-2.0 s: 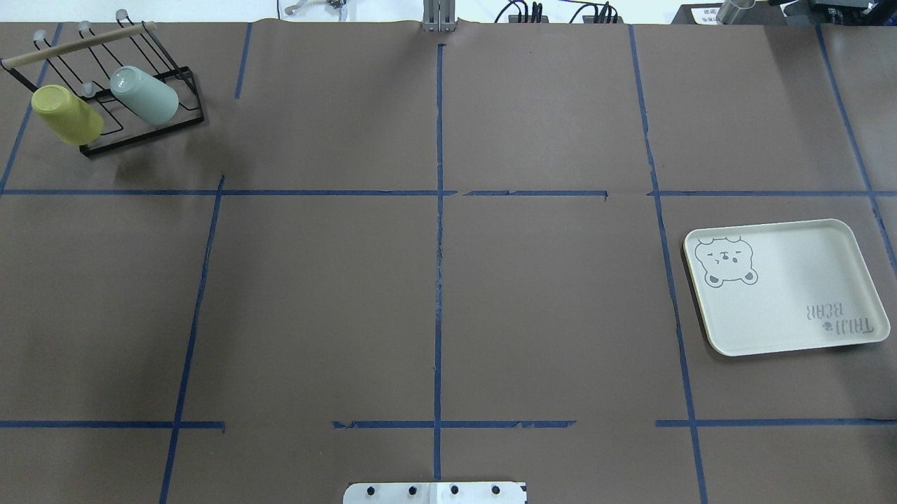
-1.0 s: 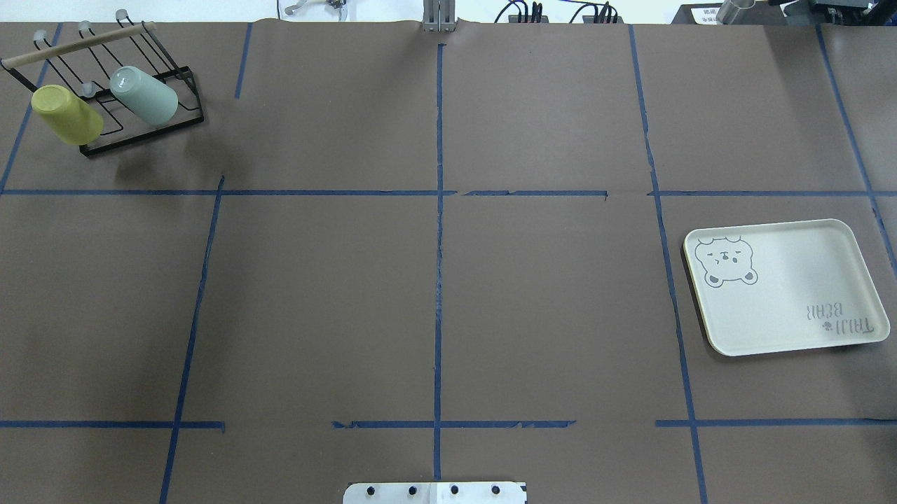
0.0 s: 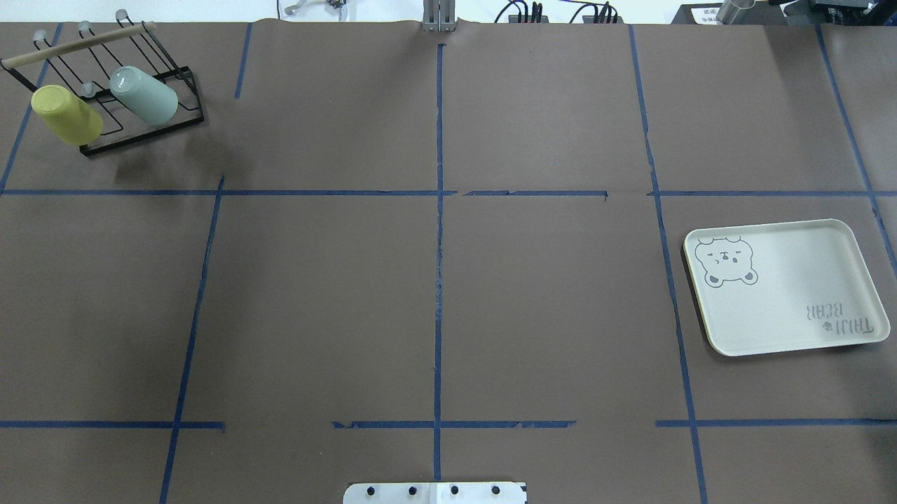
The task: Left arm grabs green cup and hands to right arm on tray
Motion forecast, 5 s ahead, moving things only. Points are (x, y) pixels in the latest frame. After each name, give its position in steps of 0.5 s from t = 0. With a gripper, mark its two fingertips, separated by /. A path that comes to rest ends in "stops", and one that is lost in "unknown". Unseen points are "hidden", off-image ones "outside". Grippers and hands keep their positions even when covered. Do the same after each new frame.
pale green cup: (144, 94) (144, 94) (144, 94) (144, 94) (144, 94) (144, 94) (144, 94) (144, 94) (140, 90) (135, 85) (126, 78)
robot's left gripper: outside outside/(30, 140) (57, 103)/(113, 106) (79, 72)/(135, 78) (95, 66)/(149, 73) (105, 71)/(157, 78) (109, 76)/(161, 83) (114, 81)/(164, 89) (116, 88)/(165, 95) (125, 92)/(163, 97) (104, 74)/(142, 78)

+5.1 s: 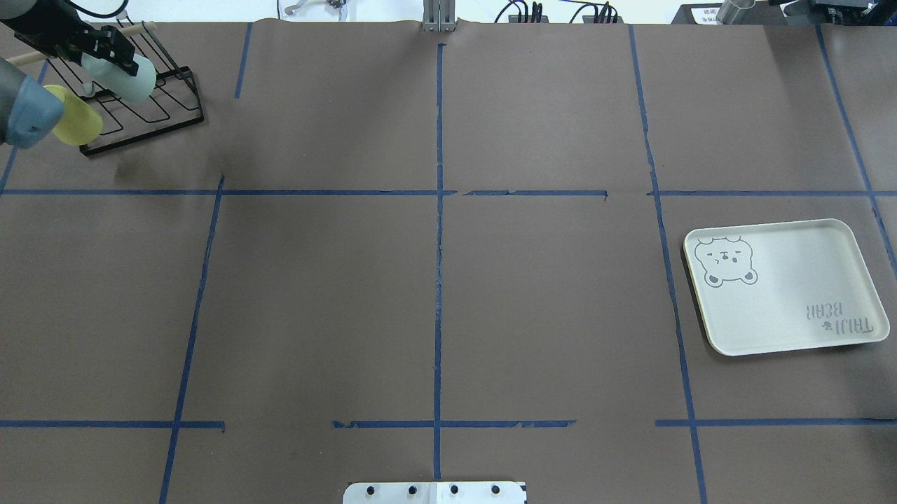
pale green cup: (119, 73) (105, 64) (130, 69) (213, 92) (268, 96) (307, 124) (347, 156) (376, 178) (400, 201) (423, 246) (437, 281)
robot's left gripper: (98, 70)/(136, 74) (78, 59)/(117, 61) (100, 65)/(143, 61) (196, 99)/(235, 83) (252, 103)/(282, 77) (293, 143)/(318, 113) (329, 173)/(351, 142) (365, 190)/(382, 155) (391, 223)/(399, 183) (418, 272)/(420, 232) (434, 304)/(433, 264)
robot's right gripper: outside outside outside (875, 244)/outside (794, 213)/(819, 197) (731, 184)/(759, 171) (670, 133)/(711, 143) (582, 141)/(622, 160) (544, 173)/(564, 214) (542, 209)/(539, 262) (531, 244)/(521, 297)

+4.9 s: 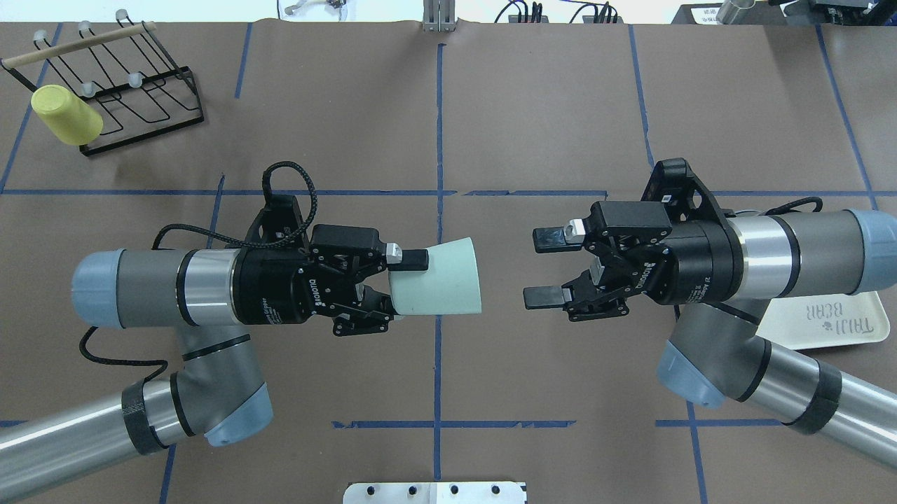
pale green cup: (436, 279) (450, 300) (457, 316) (463, 323) (465, 325) (463, 326) (464, 324) (467, 318) (469, 317) (524, 307) (636, 242)
robot's left gripper: (432, 301)/(431, 261) (446, 323)/(446, 283) (454, 344)/(454, 304) (459, 353)/(459, 313) (460, 348)/(460, 308) (460, 347)/(459, 308) (460, 347)/(460, 307) (459, 345)/(458, 303) (453, 348)/(450, 292) (443, 324)/(436, 268) (429, 275)/(432, 224)
robot's right gripper: (533, 242)/(523, 295) (517, 248)/(506, 303) (512, 238)/(500, 294) (500, 249)/(489, 304) (485, 273)/(479, 311) (480, 287)/(477, 305) (481, 293)/(479, 305) (480, 291)/(479, 302) (488, 299)/(487, 300) (545, 289)/(545, 290) (666, 224)/(665, 225)

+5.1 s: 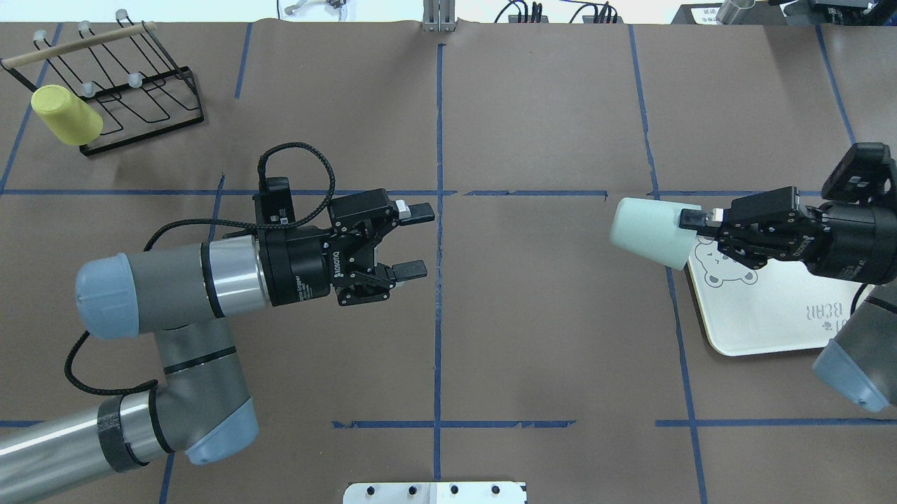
pale green cup: (655, 231) (734, 195) (786, 208) (833, 228) (830, 239) (820, 250) (811, 261) (805, 263) (799, 266) stops
robot's left gripper: (428, 266)/(435, 215) (404, 242)/(438, 202) (333, 226)/(383, 199) (283, 213)/(339, 193) (260, 208)/(319, 194) (256, 206)/(315, 192) (257, 205)/(317, 191) (257, 206)/(317, 192) (258, 206)/(318, 192) (249, 207)/(310, 196) (152, 174)/(221, 182)
robot's right gripper: (678, 218)/(677, 219) (747, 185)/(747, 186) (804, 192)/(805, 192) (831, 224)/(832, 224) (830, 243)/(832, 243) (807, 252)/(809, 251) (792, 259)/(794, 259) (782, 268)/(784, 267) (773, 270)/(789, 267) (780, 238)/(831, 228) (849, 191)/outside

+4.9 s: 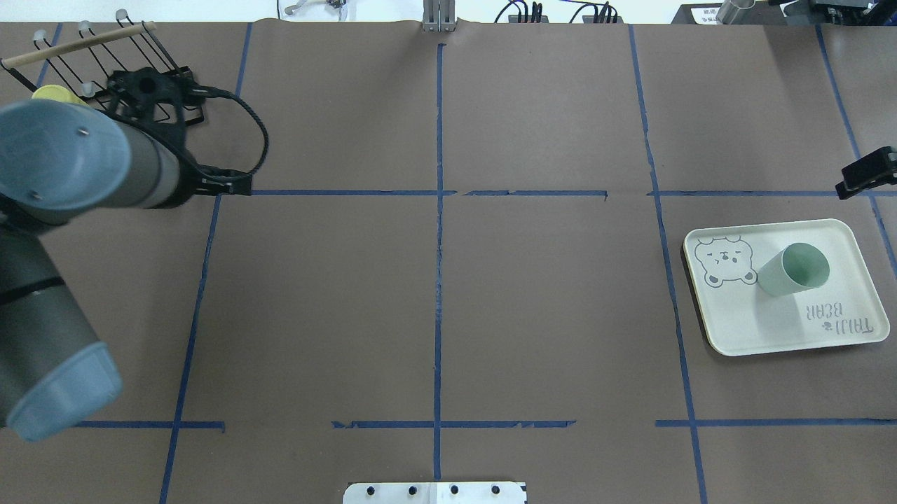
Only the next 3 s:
robot's left gripper: (170, 179)/(238, 185) outside/(53, 159) outside outside outside outside outside
robot's right gripper: (840, 195)/outside outside outside outside outside stops

